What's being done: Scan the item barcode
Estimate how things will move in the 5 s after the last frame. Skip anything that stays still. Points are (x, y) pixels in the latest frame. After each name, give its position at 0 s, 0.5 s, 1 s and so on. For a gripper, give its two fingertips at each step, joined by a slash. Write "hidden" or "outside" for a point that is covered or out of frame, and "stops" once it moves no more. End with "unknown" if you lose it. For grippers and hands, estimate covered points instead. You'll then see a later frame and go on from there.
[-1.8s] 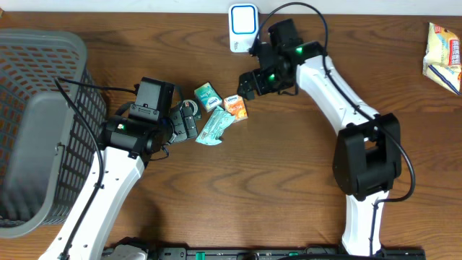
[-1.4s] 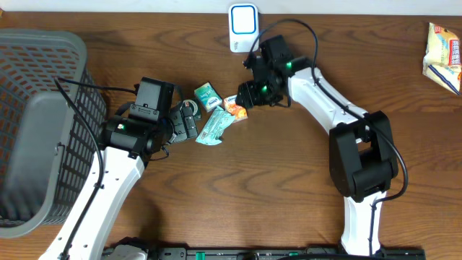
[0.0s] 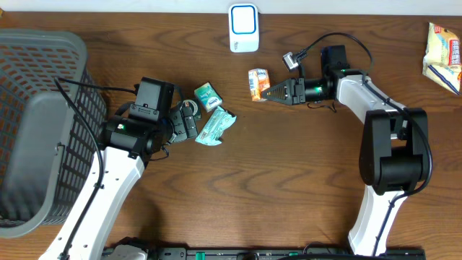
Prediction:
small orange packet: (258, 84) (256, 77) (255, 69) (243, 79) (240, 87) (263, 83) (260, 61) (259, 32) hidden hidden hidden
robot's right gripper: (263, 94)/(263, 94) (259, 87)/(259, 87) (258, 80)/(258, 80) (251, 83)/(251, 83) (241, 104)/(241, 104) (269, 90)/(269, 90) (268, 72)/(268, 72) (269, 31)/(269, 31) (258, 17)/(258, 17) (250, 13)/(250, 13) (254, 20)/(254, 20)

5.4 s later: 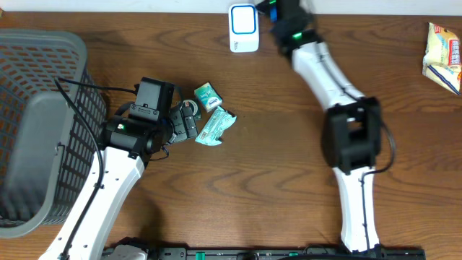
small orange packet: hidden (401, 61) hidden hidden (408, 68) stops
small green tissue pack: (208, 97) (208, 97) (208, 97) (208, 97) (208, 97) (208, 97) (209, 95) (215, 90) (216, 91) (216, 91) (230, 99)
robot's right gripper: (295, 14)/(295, 14) (398, 50)/(406, 49) (371, 57)/(406, 58) (293, 71)/(314, 75) (234, 83)/(253, 78) (215, 91)/(215, 91) (210, 105)/(210, 105) (249, 92)/(249, 92) (224, 83)/(224, 83) (193, 79)/(193, 79) (211, 90)/(211, 90)

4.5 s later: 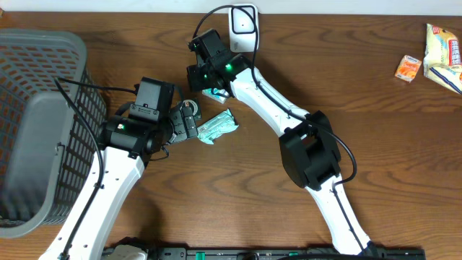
small green tissue pack: (216, 91) (231, 99) (247, 108) (249, 108) (249, 108) (250, 107) (250, 104) (249, 103) (250, 103) (243, 100) (238, 97)
robot's right gripper: (193, 79)/(193, 79) (212, 90)/(212, 90) (240, 101)/(240, 100) (234, 103)/(234, 103) (255, 119)/(255, 119) (242, 116)/(242, 116) (241, 116)/(241, 116) (278, 108)/(278, 108) (277, 124)/(277, 124) (258, 110)/(258, 110) (246, 88)/(252, 87)

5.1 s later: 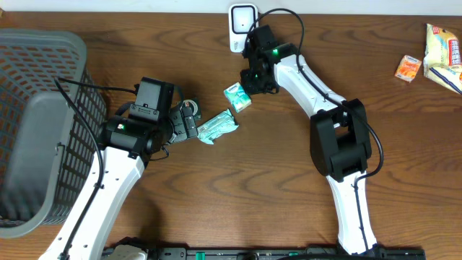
small green tissue pack: (238, 97) (237, 99) (236, 100) (237, 100) (246, 85) (254, 70) (260, 69) (265, 72) (269, 74) hidden hidden
robot's right gripper: (245, 90)/(252, 89) (251, 85)/(260, 85) (234, 96)/(248, 93) (241, 104)/(241, 104) (251, 86)/(251, 86) (260, 72)/(260, 72) (260, 71)/(260, 71) (257, 81)/(257, 81) (273, 58)/(273, 58) (254, 16)/(254, 16) (247, 7)/(247, 7)

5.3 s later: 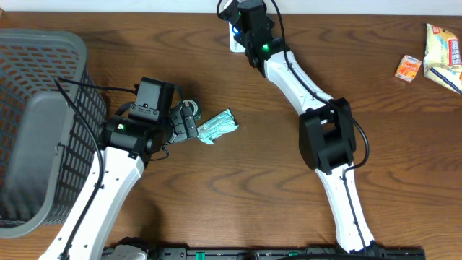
small green tissue pack: hidden hidden hidden (390, 56) hidden (396, 44) stops
robot's right gripper: (251, 18)/(251, 18) (254, 18)/(254, 18) (363, 14)/(363, 14) (384, 47)/(421, 47) (316, 56)/(336, 61) (258, 99)/(268, 99) (231, 124)/(235, 123) (234, 134)/(237, 133) (228, 105)/(233, 106) (217, 116)/(236, 115) (214, 127)/(222, 127)

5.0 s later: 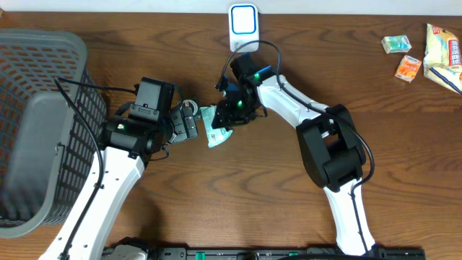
light teal wipes pouch: (215, 125) (231, 109) (247, 93) (249, 91) (246, 93) (245, 88) (246, 72) (246, 56) (254, 53) (264, 64) hidden
robot's right gripper: (214, 127)/(222, 127) (228, 109)/(228, 109) (256, 43)/(256, 43) (252, 61)/(270, 60) (243, 84)/(257, 84) (242, 93)/(242, 93) (247, 52)/(247, 52) (247, 41)/(247, 41) (247, 53)/(247, 53) (269, 64)/(269, 64) (254, 95)/(263, 90)

